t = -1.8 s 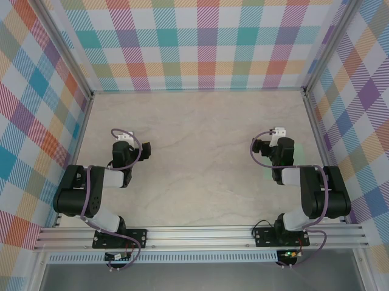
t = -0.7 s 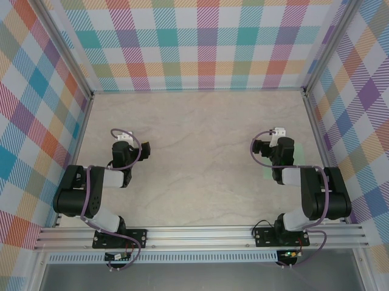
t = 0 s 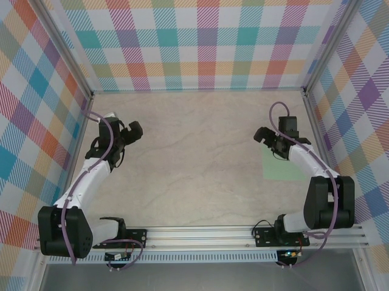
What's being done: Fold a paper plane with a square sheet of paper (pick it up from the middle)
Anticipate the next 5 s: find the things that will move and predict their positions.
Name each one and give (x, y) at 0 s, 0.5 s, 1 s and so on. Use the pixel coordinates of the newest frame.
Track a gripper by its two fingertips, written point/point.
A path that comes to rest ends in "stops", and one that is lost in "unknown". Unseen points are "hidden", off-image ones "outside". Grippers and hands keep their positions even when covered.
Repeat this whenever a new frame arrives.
light green square paper: (284, 161) (283, 161) (275, 160) (235, 158) (219, 161) stops
robot's left gripper: (116, 136)/(135, 127) (123, 144)/(142, 134) (124, 143)/(143, 134) (125, 144)/(144, 135) (125, 146)/(144, 137) (126, 146)/(145, 137) (126, 147)/(145, 137) stops
robot's right gripper: (259, 136)/(276, 147) (258, 146)/(274, 159) (253, 141)/(268, 155) (203, 148)/(220, 157) (197, 152)/(217, 152) (205, 157)/(224, 152) (207, 163)/(226, 157) (209, 164)/(226, 157) (212, 162)/(227, 157) (209, 163)/(227, 157) (207, 165)/(226, 158)

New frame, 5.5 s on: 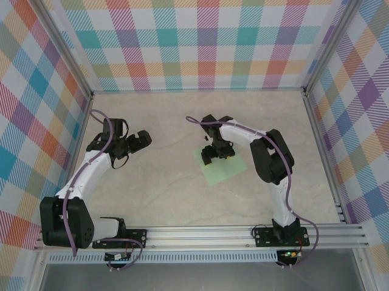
light green square paper: (220, 161) (220, 162) (219, 163) (203, 164) (207, 169) (209, 171) stops
robot's left gripper: (129, 149)/(147, 139) (130, 149)/(148, 140) (147, 154)/(162, 146) (167, 162)/(180, 154) (174, 165)/(187, 158) (176, 166)/(189, 159) (184, 166)/(194, 162) (185, 166)/(194, 161) (189, 167)/(195, 164) (196, 166)/(199, 165) (201, 167)/(202, 167)
robot's right gripper: (210, 163)/(226, 158) (214, 161)/(225, 158) (216, 161)/(221, 161) (199, 162)/(203, 164) (206, 168)/(216, 170) (212, 168)/(222, 169) (211, 168)/(222, 170) stops

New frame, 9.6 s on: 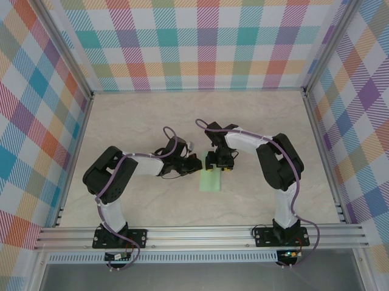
robot's right gripper: (212, 172)/(224, 172) (212, 172)/(224, 172) (211, 169)/(225, 169) (211, 163)/(215, 164) (208, 169)/(210, 169) (211, 170)/(212, 171) (216, 171)/(217, 171) (221, 172)/(221, 172) (220, 164)/(220, 164) (215, 167)/(215, 167) (224, 162)/(224, 162)

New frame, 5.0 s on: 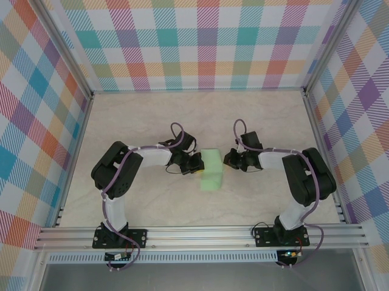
robot's left gripper: (202, 172)/(202, 172) (202, 172)/(202, 172) (202, 173)/(202, 173) (202, 173)/(202, 173) (202, 173)/(202, 173) (202, 173)/(202, 173) (202, 173)/(202, 173) (202, 173)/(202, 173) (202, 173)/(202, 173) (203, 172)/(203, 172) (200, 165)/(203, 164)
robot's right gripper: (224, 162)/(224, 162) (211, 157)/(211, 158) (217, 157)/(218, 157) (223, 149)/(224, 149) (214, 152)/(215, 153) (222, 150)/(223, 150) (213, 170)/(214, 170) (215, 180)/(216, 180) (219, 187)/(220, 188) (223, 187)/(223, 187) (220, 185)/(220, 185)

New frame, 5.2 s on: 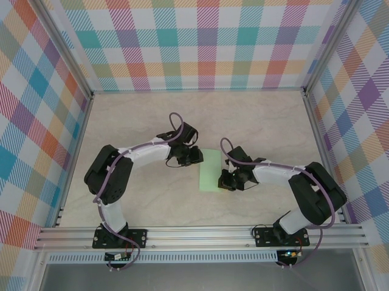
robot's left gripper: (197, 162)/(201, 161) (179, 166)/(183, 165) (176, 167)/(180, 165) (187, 170)/(190, 169) (203, 178)/(204, 178) (209, 181)/(209, 181) stops
robot's right gripper: (219, 187)/(220, 187) (203, 186)/(204, 186) (201, 162)/(202, 162) (210, 162)/(211, 163) (216, 164)/(216, 165) (212, 174)/(212, 174) (212, 175)/(212, 175) (214, 173)/(214, 173) (223, 166)/(223, 166) (233, 157)/(233, 157) (226, 160)/(226, 160)

